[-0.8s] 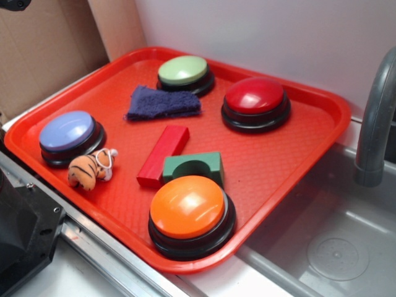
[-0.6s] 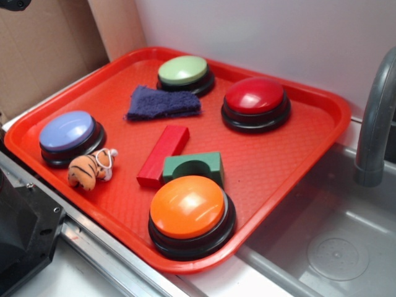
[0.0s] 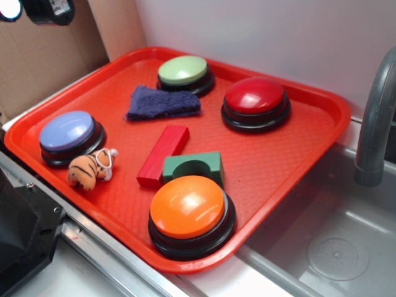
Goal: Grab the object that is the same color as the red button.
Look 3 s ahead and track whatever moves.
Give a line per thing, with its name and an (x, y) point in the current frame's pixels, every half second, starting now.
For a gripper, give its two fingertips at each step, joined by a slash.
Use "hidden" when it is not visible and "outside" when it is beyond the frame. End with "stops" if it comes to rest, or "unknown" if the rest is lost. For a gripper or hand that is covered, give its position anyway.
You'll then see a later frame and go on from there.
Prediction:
red rectangular block: (163, 156) (163, 156) (163, 156) (164, 156) (164, 156) (153, 139) (124, 58)
black robot gripper: (11, 19)/(40, 21) (52, 66)/(101, 60) (119, 116)/(163, 112) (148, 143)/(188, 142) (153, 146)/(186, 145) (146, 129)/(176, 129) (128, 42)/(154, 50)

